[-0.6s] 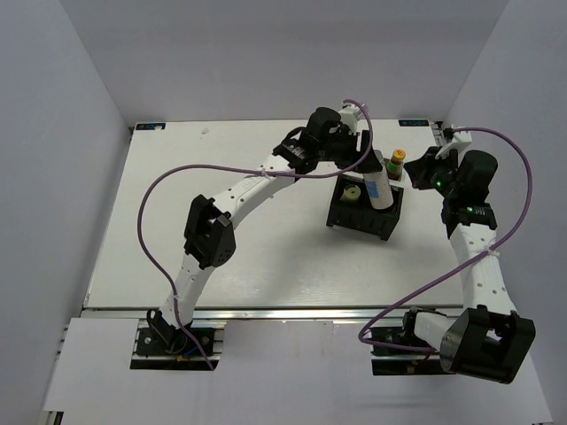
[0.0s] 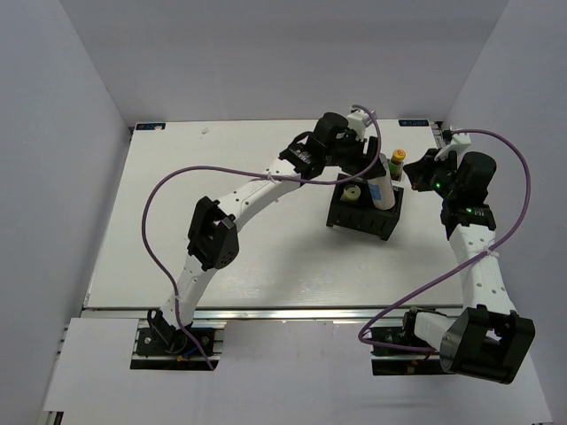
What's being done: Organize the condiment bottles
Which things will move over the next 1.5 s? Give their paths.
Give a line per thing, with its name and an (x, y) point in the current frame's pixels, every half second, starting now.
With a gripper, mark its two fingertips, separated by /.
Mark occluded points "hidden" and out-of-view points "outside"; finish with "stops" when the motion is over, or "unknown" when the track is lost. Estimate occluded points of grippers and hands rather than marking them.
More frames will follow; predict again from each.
white bottle with blue label: (381, 183) (383, 188) (388, 197) (388, 197)
robot's left gripper: (371, 167)/(386, 173) (371, 171)/(388, 180) (367, 161)/(388, 172) (267, 128)/(294, 133)
robot's right gripper: (406, 166)/(406, 166) (400, 166)/(410, 166) (391, 166)/(416, 162) (401, 140)/(428, 137)

